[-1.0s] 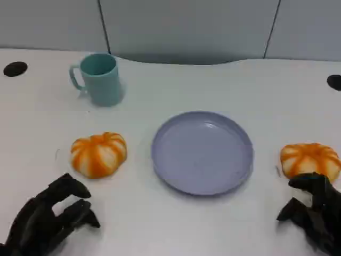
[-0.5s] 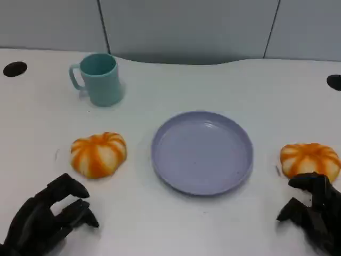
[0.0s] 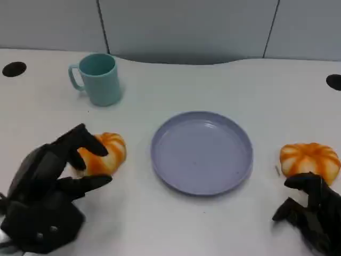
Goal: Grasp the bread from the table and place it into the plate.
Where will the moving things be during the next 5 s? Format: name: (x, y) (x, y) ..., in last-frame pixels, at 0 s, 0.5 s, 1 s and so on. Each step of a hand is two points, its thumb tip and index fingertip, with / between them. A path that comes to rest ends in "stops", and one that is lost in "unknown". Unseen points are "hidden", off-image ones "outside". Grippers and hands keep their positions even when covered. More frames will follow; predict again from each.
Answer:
orange striped bread roll: (99, 155) (99, 155) (100, 153) (104, 154) (109, 149) (112, 131) (131, 115) (199, 113) (209, 139) (198, 153) (186, 165)
left black robot hand: (111, 179)/(107, 154) (100, 191)/(118, 130) (97, 175)/(110, 124) (101, 170)/(112, 129) (107, 166)/(118, 130) (109, 149)/(118, 115) (127, 135)/(135, 101) (193, 138)/(205, 98) (201, 158)/(218, 128) (195, 162)/(221, 130) (188, 143)/(219, 89)
right black robot hand: (273, 219)/(285, 183) (270, 220)/(281, 183) (269, 221)/(280, 184) (269, 222)/(281, 185) (269, 222)/(282, 186) (269, 222)/(282, 186) (269, 222)/(282, 185) (266, 220)/(280, 184) (263, 221)/(277, 185) stops

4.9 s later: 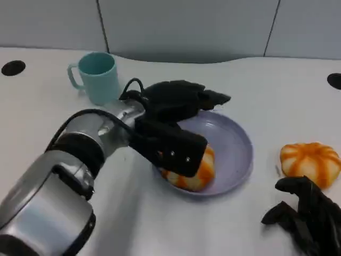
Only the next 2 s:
left black robot hand: (196, 147)/(230, 98) (160, 128)/(176, 55) (111, 159)/(96, 132) (99, 183)/(95, 167) (88, 207)/(94, 202)
right black robot hand: (262, 222)/(275, 186) (264, 223)/(277, 187) (265, 227)/(278, 191) (268, 226)/(281, 190) (271, 226)/(283, 189)

